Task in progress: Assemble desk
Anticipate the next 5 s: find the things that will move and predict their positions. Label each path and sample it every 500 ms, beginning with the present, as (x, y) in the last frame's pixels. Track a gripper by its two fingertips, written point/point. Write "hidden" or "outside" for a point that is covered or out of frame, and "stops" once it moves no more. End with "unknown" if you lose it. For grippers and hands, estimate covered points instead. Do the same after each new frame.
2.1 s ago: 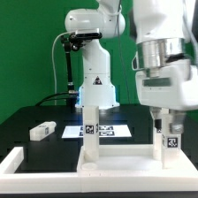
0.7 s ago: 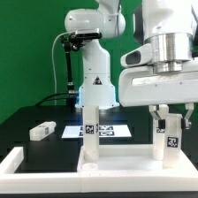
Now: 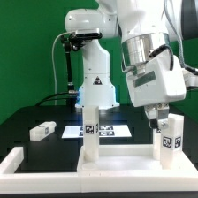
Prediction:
white desk leg with tags: (172, 141) (172, 141) (172, 141) (173, 142) (173, 142) (172, 141) (172, 141) (171, 141) (168, 142) (164, 142) (161, 142)
white desk top: (131, 163) (131, 163) (131, 163) (131, 163) (131, 163) (131, 163) (131, 163) (131, 163) (128, 162) (125, 162) (123, 161)
robot gripper: (154, 128)/(161, 129) (154, 128)/(163, 130) (157, 123)/(186, 120) (161, 124)/(196, 122) (164, 124)/(196, 123) (171, 128)/(196, 127) (167, 128)/(191, 126) (163, 122)/(186, 119) (158, 121)/(180, 121) (154, 121)/(174, 122) (152, 120)/(169, 124)

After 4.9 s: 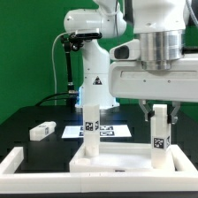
robot gripper: (151, 121)/(169, 124) (155, 118)/(169, 125) (159, 118)/(167, 123) (161, 117)/(163, 121) (162, 117)/(160, 121) (160, 118)/(172, 122) (155, 120)/(181, 122) (153, 126)/(185, 127) (161, 128)/(176, 129) (164, 127)/(172, 128) (153, 112)/(165, 111)

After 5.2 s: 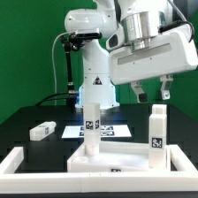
robot gripper: (144, 102)/(162, 100) (138, 103)/(165, 99) (112, 99)/(139, 94) (86, 94)/(113, 90) (55, 97)/(80, 91) (45, 108)/(69, 103) (30, 122)/(51, 118) (29, 124)/(49, 121) (28, 128)/(47, 126) (28, 132)/(48, 131) (31, 132)/(46, 132)

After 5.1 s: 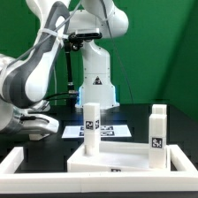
white desk leg with tags: (41, 131) (41, 119) (41, 108) (38, 98) (35, 91) (40, 91) (58, 98) (69, 114) (81, 125) (83, 122) (89, 125)
robot gripper: (32, 132)/(45, 132) (30, 123)/(44, 122) (28, 113)/(42, 111) (25, 100)/(39, 98) (22, 90)/(37, 88) (27, 81)/(44, 81) (46, 87)/(64, 87) (58, 102)/(75, 103) (70, 113)/(88, 115) (72, 111)/(89, 112) (78, 114)/(95, 115)

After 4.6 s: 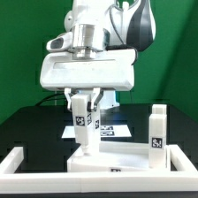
white desk leg with tags: (158, 142) (158, 142) (158, 142) (158, 142) (159, 141) (160, 139) (162, 138) stops
white desk leg with tags: (83, 122) (90, 126) (84, 127) (80, 128) (79, 131) (81, 134) (85, 136) (85, 136) (85, 136) (84, 135) (83, 135)
white desk leg with tags: (159, 132) (159, 132) (159, 132) (159, 132) (157, 131) (156, 130) stops
robot gripper: (72, 111)/(89, 111) (80, 114)/(97, 116) (74, 115)/(91, 117) (69, 117)/(86, 119) (69, 119)/(86, 122) (71, 122)/(88, 125) (69, 124)/(96, 128) (66, 124)/(99, 128) (69, 120)/(102, 123) (63, 114)/(91, 117) (68, 118)/(99, 123)

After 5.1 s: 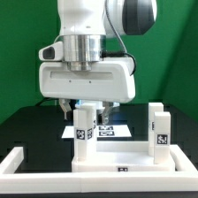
white desk leg with tags: (162, 138) (162, 138) (164, 138) (161, 131) (162, 132) (162, 132) (162, 132) (162, 132) (165, 135) (167, 137) (169, 139)
white desk leg with tags: (83, 135) (86, 135) (87, 136) (97, 140) (95, 140) (95, 140) (95, 140) (94, 140) (92, 141) (91, 141) (90, 141)
white desk leg with tags: (89, 128) (89, 128) (89, 129) (77, 134) (79, 133) (79, 133) (79, 133) (78, 133) (81, 133) (84, 132) (86, 132)
white desk leg with tags: (156, 129) (156, 129) (156, 129) (135, 125) (139, 126) (139, 126) (139, 126) (138, 126) (144, 127) (150, 129) (156, 130)
white desk top: (123, 159) (123, 159) (125, 159) (119, 158) (120, 158) (120, 158) (120, 158) (120, 158) (123, 159) (126, 161) (128, 162)
robot gripper: (70, 120)/(101, 124) (77, 123)/(93, 127) (80, 124)/(91, 127) (101, 127)/(95, 131) (101, 128)/(91, 132) (92, 129)/(107, 135) (86, 128)/(113, 135) (93, 129)/(105, 134) (100, 131)/(99, 135) (105, 132)/(96, 137) (106, 131)/(96, 138)

